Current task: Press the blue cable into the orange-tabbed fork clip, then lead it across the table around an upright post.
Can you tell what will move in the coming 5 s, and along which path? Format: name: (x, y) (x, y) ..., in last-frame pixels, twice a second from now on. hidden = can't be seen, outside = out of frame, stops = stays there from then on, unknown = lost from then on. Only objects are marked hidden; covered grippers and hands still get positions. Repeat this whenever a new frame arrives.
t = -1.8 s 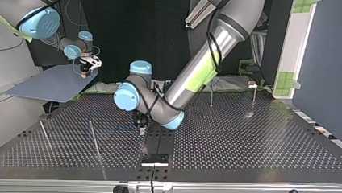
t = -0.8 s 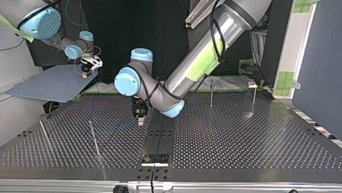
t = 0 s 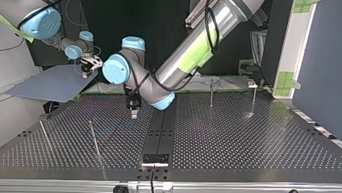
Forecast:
robot's left gripper: (134, 114) (127, 110) (116, 107) (105, 112) (104, 112) (110, 112) (114, 111) (117, 112) (117, 110) (118, 112) (111, 111)

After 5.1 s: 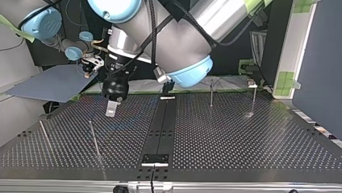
robot's left gripper: (111, 110) (117, 107) (119, 100) (125, 91) (134, 81) (144, 74) (153, 68) (163, 56) (169, 46) (174, 41) (174, 41)

